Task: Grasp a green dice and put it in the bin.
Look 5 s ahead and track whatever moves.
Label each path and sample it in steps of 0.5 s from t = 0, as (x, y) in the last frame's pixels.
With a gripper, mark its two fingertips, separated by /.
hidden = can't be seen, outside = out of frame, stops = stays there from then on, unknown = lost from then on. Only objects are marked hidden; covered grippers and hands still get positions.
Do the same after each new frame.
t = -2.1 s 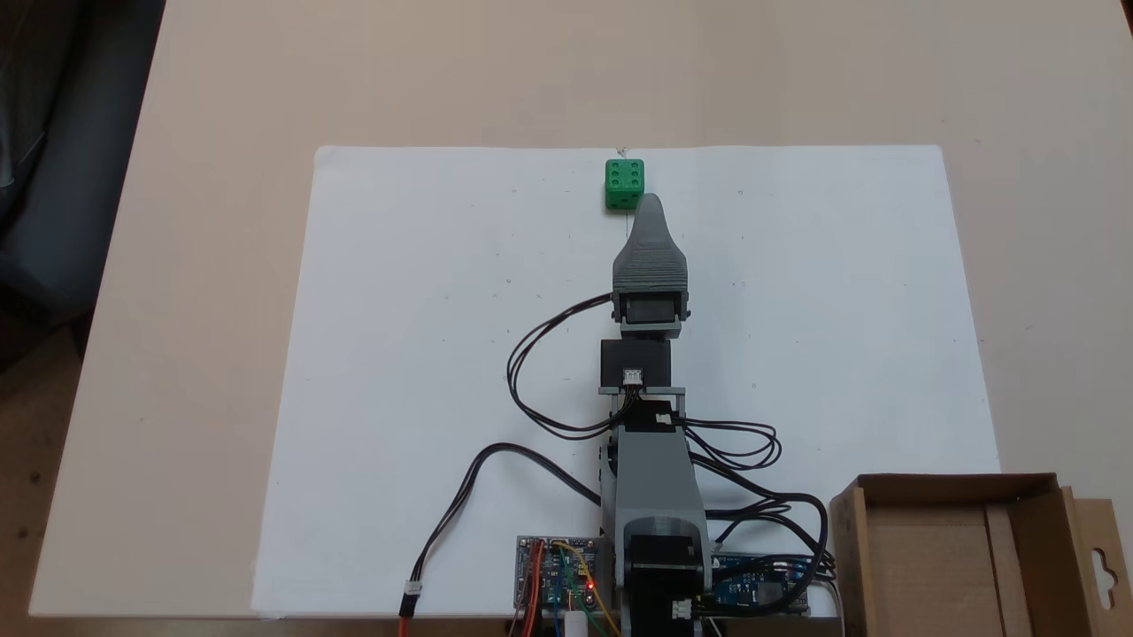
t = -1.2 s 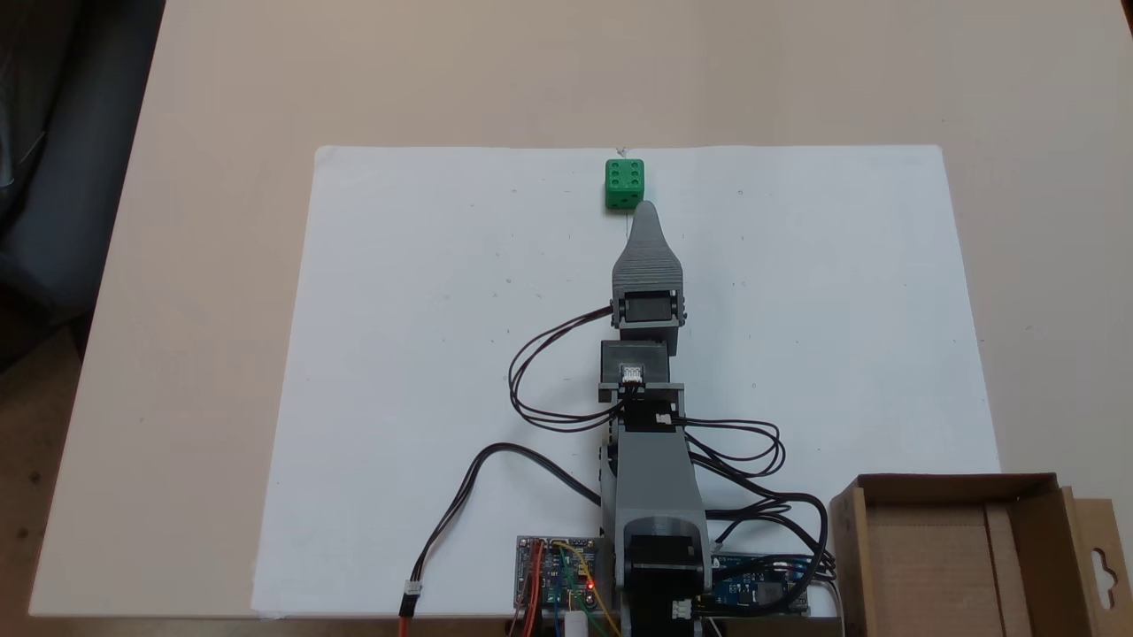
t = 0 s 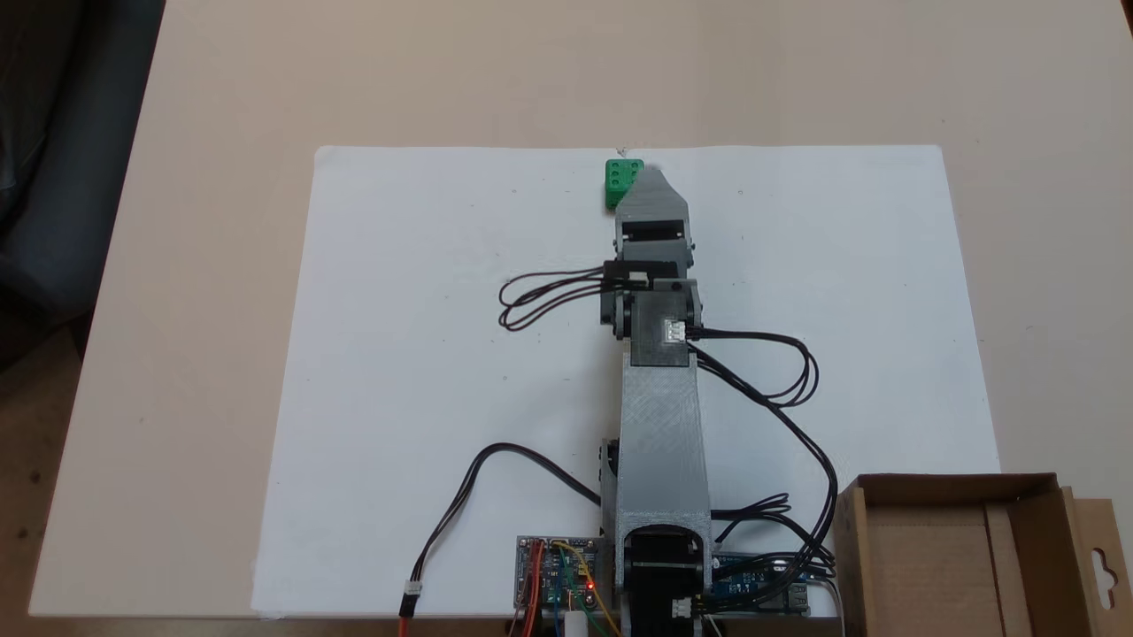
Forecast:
gripper: (644, 107)/(643, 168) (648, 50)/(648, 126) (632, 59)/(631, 133) (600, 45)/(597, 113) (596, 47)/(593, 112) (601, 62)/(597, 122) (613, 51)/(608, 110) (619, 66)/(612, 122) (619, 76)/(612, 131) stops

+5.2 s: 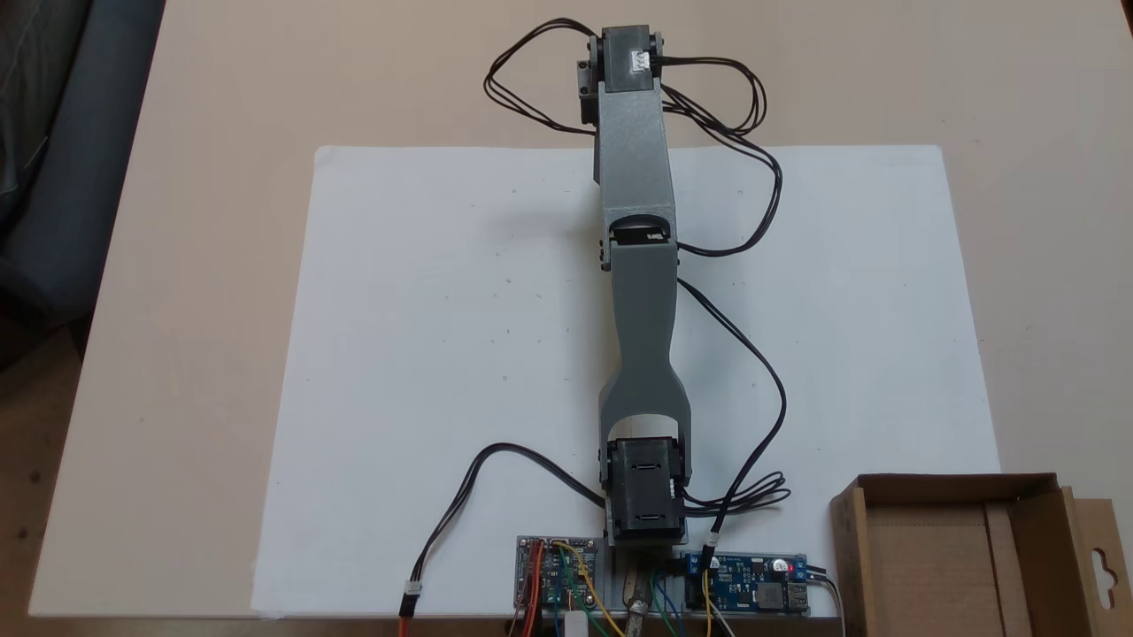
gripper: (619, 72)/(610, 126) (616, 77)/(608, 130) (613, 78)/(608, 131) (614, 93)/(609, 144) (621, 97)/(615, 147) (627, 115)/(623, 144) (639, 113)/(635, 140) (702, 64)/(692, 98) (952, 152)/(922, 183) (1128, 379)/(1081, 398) (1124, 530)/(1080, 544)

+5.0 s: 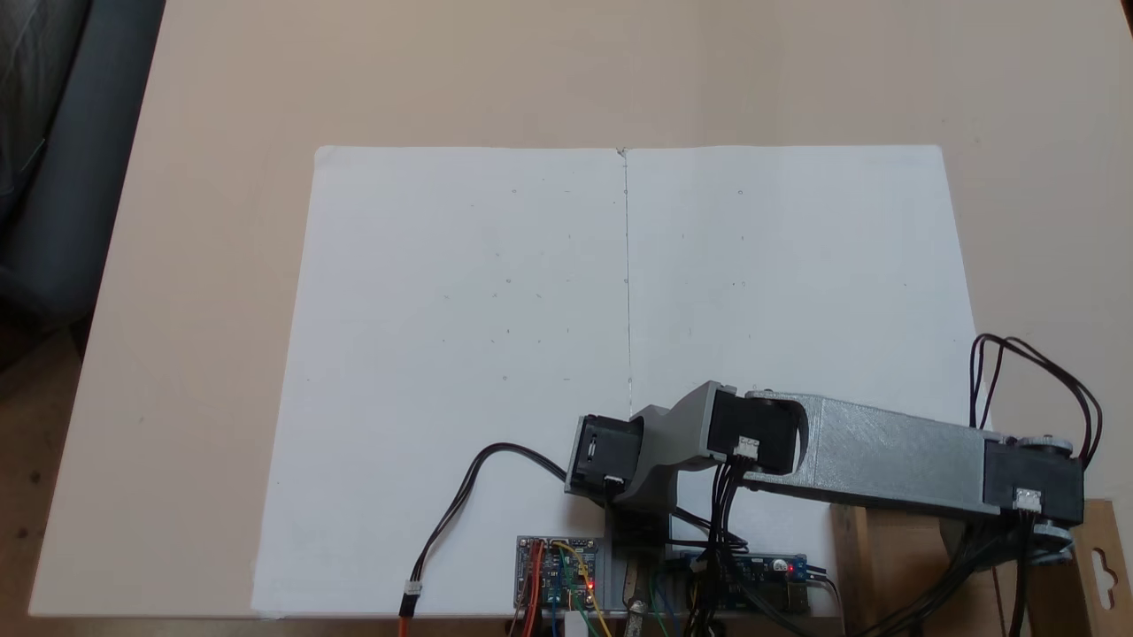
green dice: hidden (977, 557) (972, 591) stops
gripper: (1124, 530)/(1080, 544) outside/(1062, 548) outside/(1072, 465) (930, 90)/(884, 159) outside/(686, 65) (619, 27)/(626, 90) (671, 24)/(673, 77) (660, 114)/(667, 152) (643, 181)/(651, 199) (643, 200)/(651, 205) (643, 200)/(651, 204)

